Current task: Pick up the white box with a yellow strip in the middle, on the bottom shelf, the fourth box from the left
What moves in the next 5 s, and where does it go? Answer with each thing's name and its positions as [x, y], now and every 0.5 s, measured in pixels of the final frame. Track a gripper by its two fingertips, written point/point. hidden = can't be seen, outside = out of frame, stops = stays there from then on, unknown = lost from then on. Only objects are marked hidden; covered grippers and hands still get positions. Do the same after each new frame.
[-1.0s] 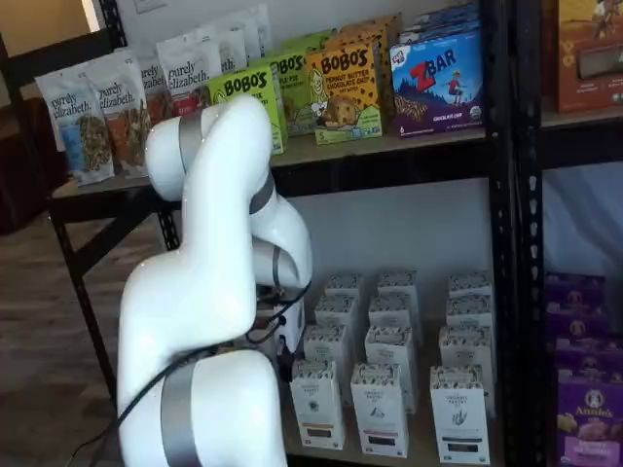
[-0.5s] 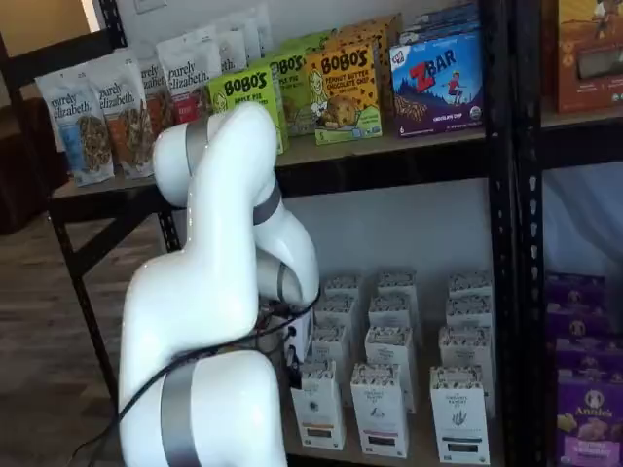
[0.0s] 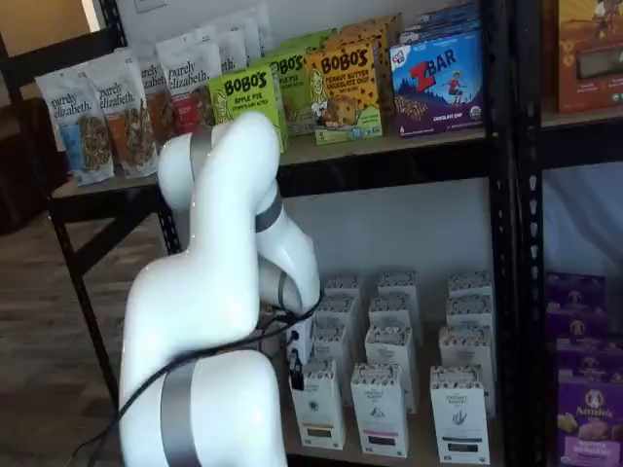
gripper: [298, 379]/[307, 349] [303, 376]/[312, 346] [310, 379]/[318, 350] [313, 384]/[320, 356] [312, 390]/[320, 361] [314, 389]/[320, 365] [315, 389]/[321, 368] [315, 389]/[321, 368] [316, 388]/[321, 371] [316, 391]/[320, 375] [311, 397]/[316, 380]

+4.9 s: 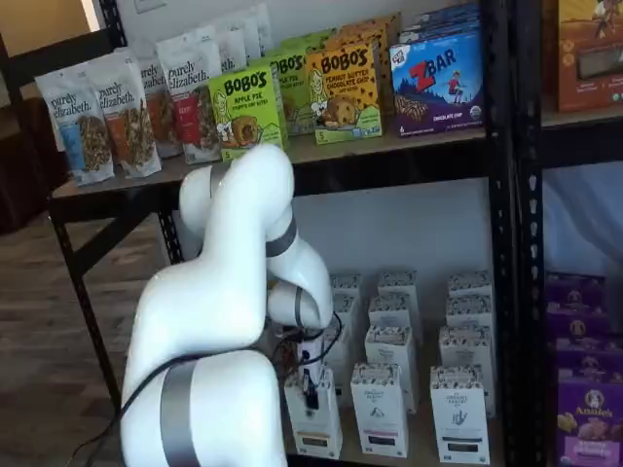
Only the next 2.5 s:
white box with yellow strip: [313, 414] [307, 423] [301, 425] [296, 422] [294, 410] [291, 398]
gripper: [313, 396]/[317, 379] [305, 403]/[310, 385] [296, 404]/[301, 385] [292, 400]/[298, 381] [288, 387]/[294, 367] [281, 371]/[289, 352]

